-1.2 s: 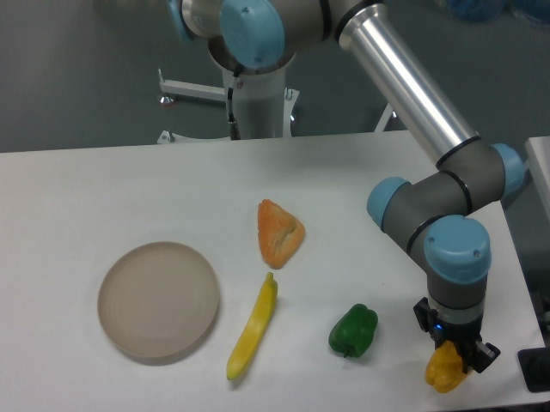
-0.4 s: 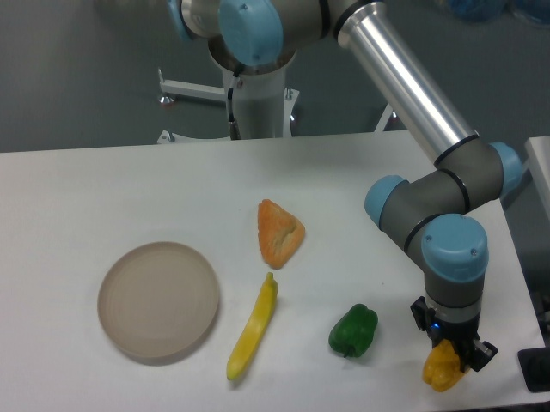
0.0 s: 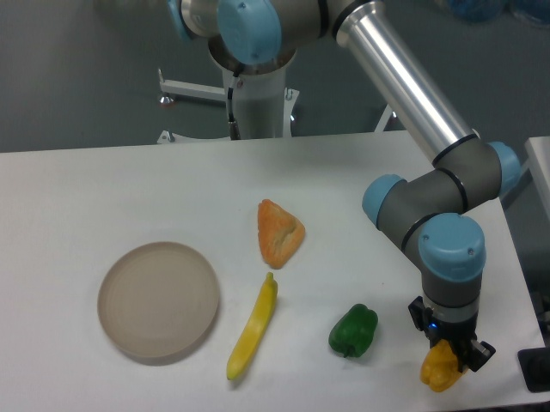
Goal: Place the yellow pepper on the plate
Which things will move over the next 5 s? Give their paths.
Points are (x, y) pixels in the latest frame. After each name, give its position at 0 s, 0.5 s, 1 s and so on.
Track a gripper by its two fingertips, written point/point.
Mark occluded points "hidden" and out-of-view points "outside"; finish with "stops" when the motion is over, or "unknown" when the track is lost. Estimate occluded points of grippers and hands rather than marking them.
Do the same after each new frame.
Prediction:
yellow pepper: (441, 366) (403, 342) (314, 314) (214, 286) (167, 286) (155, 284) stops
gripper: (464, 369)/(440, 350) (436, 351)/(412, 334) (330, 283)/(308, 269) (225, 274)/(203, 263) (180, 279)/(159, 269) (169, 279)/(149, 269) (164, 278)/(144, 268) (164, 279)/(144, 268) (165, 280)/(144, 267) (190, 285)/(151, 263) (279, 297)/(238, 271)

